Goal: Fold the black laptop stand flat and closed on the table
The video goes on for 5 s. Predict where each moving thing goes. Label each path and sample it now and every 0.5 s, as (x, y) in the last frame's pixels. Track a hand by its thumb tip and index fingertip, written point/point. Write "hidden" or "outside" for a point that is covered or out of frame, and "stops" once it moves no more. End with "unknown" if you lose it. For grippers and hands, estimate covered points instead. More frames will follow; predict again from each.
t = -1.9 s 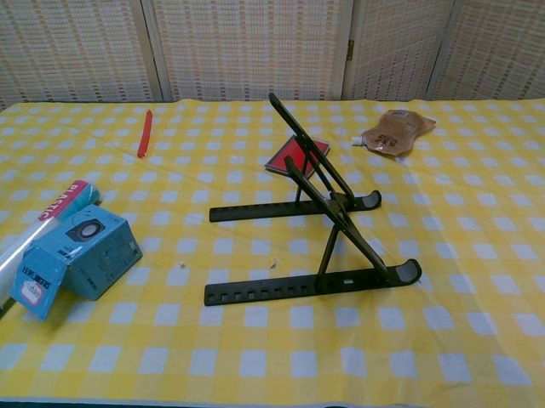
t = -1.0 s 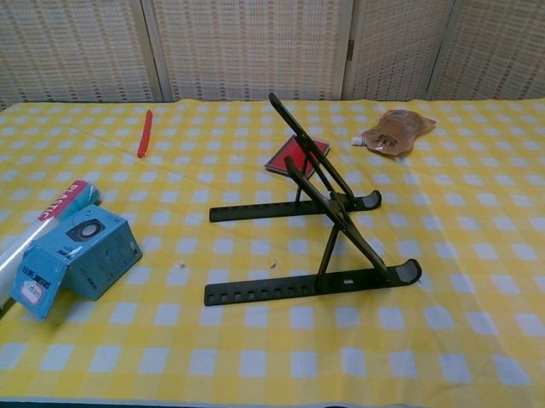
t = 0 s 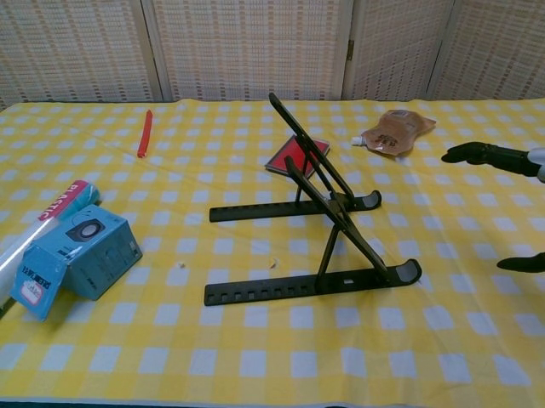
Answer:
black laptop stand: (313, 218) (313, 218) (307, 212) (301, 207) (298, 204) (298, 204) (286, 216) (254, 251) (247, 259) stops
right robot hand: (498, 264)/(442, 159) (416, 267)/(371, 168) (361, 260)/(319, 168) (359, 234)/(316, 148) (382, 159)/(334, 118) (358, 139)/(316, 127) (316, 156)/(274, 144) (262, 177)/(217, 167) (298, 166)/(249, 145) (381, 242)/(329, 180) (335, 264)/(290, 201)

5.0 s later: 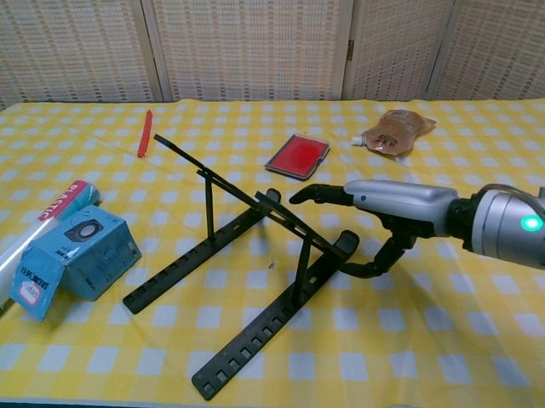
black laptop stand: (247, 259) (247, 258) (274, 229) (292, 215) (276, 233) (260, 252) (250, 265) (251, 258) (261, 233) (281, 202) (286, 202)
right robot hand: (335, 264)/(290, 201) (307, 250)/(265, 185) (328, 207)/(292, 145) (342, 191)/(307, 131) (322, 224)/(278, 163) (309, 249)/(258, 187) (312, 256)/(253, 189) (304, 231)/(250, 155) (296, 172)/(265, 97) (322, 141)/(299, 74) (332, 155)/(309, 92)

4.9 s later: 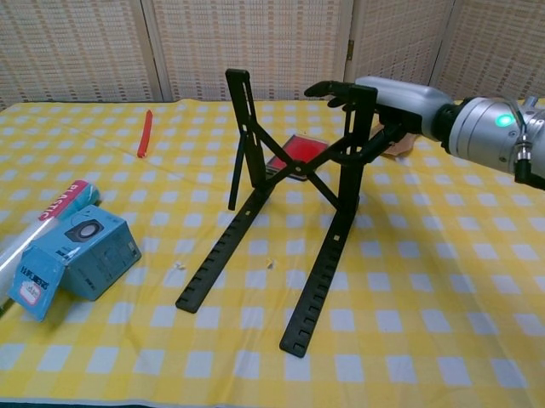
left robot hand: outside outside outside (53, 213)/(99, 113) (28, 215)/(72, 110) (5, 215)/(47, 109) (0, 215)/(31, 107) (0, 214)/(16, 107) outside outside outside
right robot hand: (329, 156)/(304, 94) (347, 147)/(329, 85) (363, 140)/(350, 79) (359, 162)/(339, 99) (361, 169)/(343, 108) (365, 159)/(348, 96) (386, 146)/(350, 54) (342, 170)/(294, 73) (205, 208)/(169, 143) (218, 202)/(194, 148) (233, 201)/(211, 150)

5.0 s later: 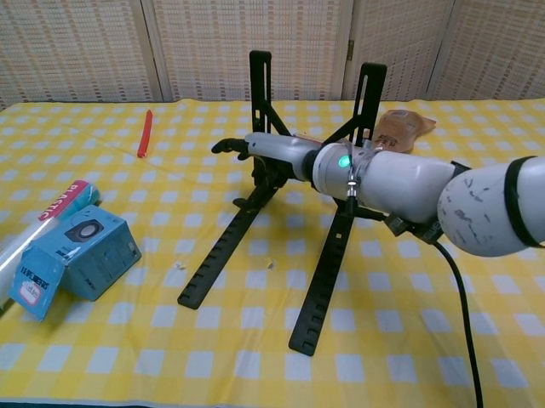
black laptop stand: (291, 195) (291, 195) (291, 195) (291, 195) (291, 195) (291, 195) (287, 202) (280, 225) (280, 259) stops
left robot hand: outside outside outside outside outside outside outside outside outside (60, 206)/(113, 114) (146, 207)/(195, 126)
right robot hand: (233, 201)/(211, 150) (300, 219)/(265, 157) (373, 216)/(336, 149) (390, 190)/(366, 141) (356, 183)/(344, 160) (354, 182)/(346, 160) (347, 186)/(341, 160) (344, 198)/(327, 164) (358, 225)/(318, 165) (373, 237)/(313, 170) (378, 255)/(309, 193)

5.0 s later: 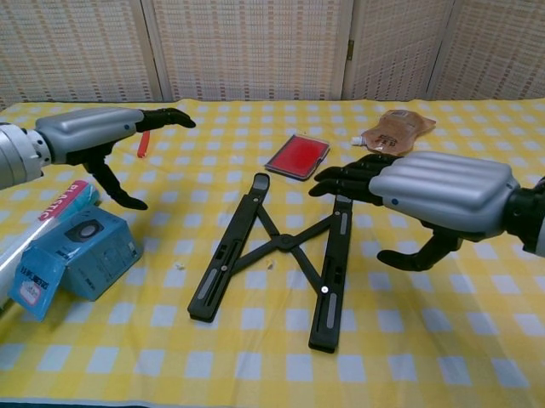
black laptop stand: (280, 259) (280, 259) (280, 259) (281, 260) (281, 261) (276, 263) (270, 266) (268, 268) stops
left robot hand: (146, 207)/(195, 126) (190, 216)/(233, 140) (218, 226)/(257, 153) (223, 234)/(259, 162) (230, 239)/(265, 169) (234, 241)/(267, 171) (236, 243)/(269, 174) (240, 247)/(276, 180) (225, 237)/(263, 164) (196, 204)/(229, 127) (177, 188)/(204, 109)
right robot hand: (378, 255)/(309, 193) (371, 269)/(301, 213) (362, 281)/(291, 230) (350, 287)/(279, 240) (336, 290)/(263, 247) (317, 290)/(252, 256) (298, 290)/(248, 265) (286, 290)/(237, 268) (287, 288)/(212, 251) (301, 282)/(224, 244) (306, 281)/(232, 246)

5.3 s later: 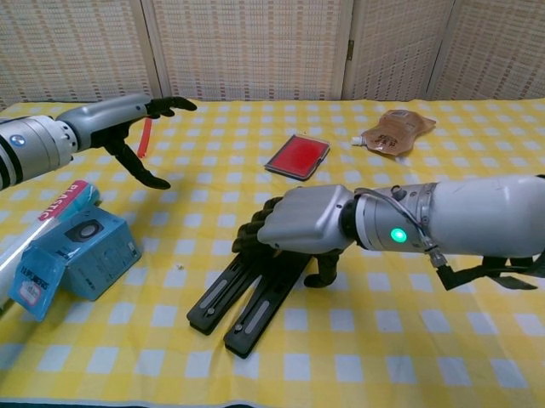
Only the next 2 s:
black laptop stand: (266, 270) (260, 272) (251, 271) stops
left robot hand: (169, 186)/(196, 108) (161, 182)/(187, 103) (152, 178)/(178, 99) (72, 157)/(91, 65) outside
right robot hand: (305, 282)/(232, 250) (294, 269)/(221, 234) (287, 254)/(213, 211) (460, 163)/(402, 84) outside

